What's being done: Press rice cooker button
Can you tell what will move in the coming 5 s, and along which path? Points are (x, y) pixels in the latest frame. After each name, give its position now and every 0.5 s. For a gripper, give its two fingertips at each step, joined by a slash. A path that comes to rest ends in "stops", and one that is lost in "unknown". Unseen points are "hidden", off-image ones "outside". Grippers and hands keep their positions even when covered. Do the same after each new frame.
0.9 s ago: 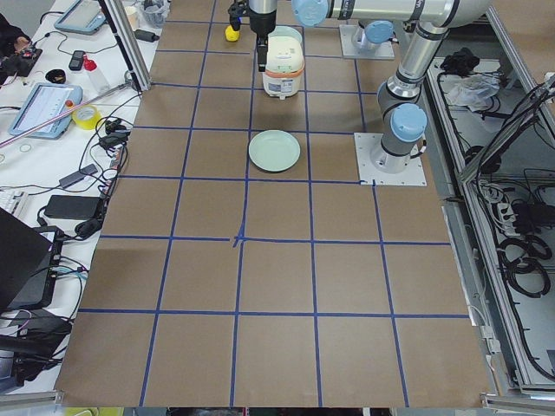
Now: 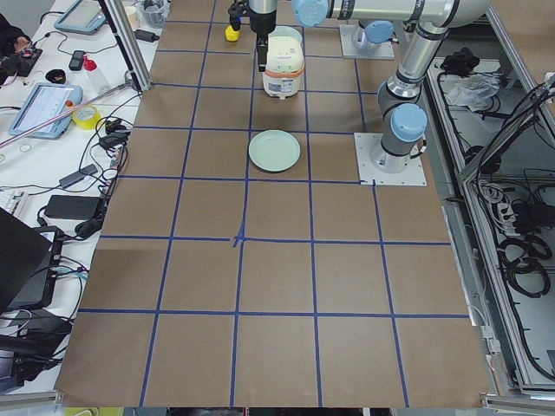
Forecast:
right gripper: outside outside outside outside (272, 26)/(272, 24) (273, 31)/(273, 30) (275, 36)/(275, 34) stops

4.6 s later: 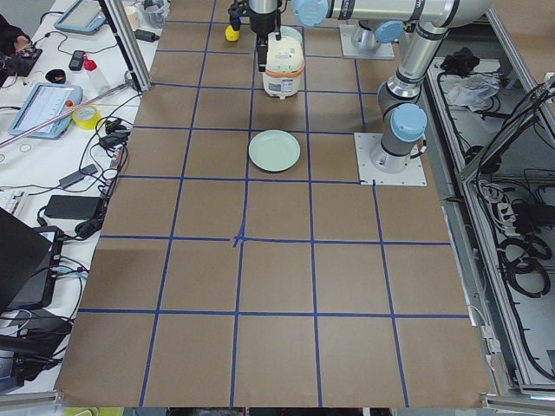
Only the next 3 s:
right gripper: (278, 41)/(278, 39) (276, 38)/(276, 36) (274, 35)/(274, 33) (272, 31)/(272, 29) (269, 25)/(269, 23) outside outside

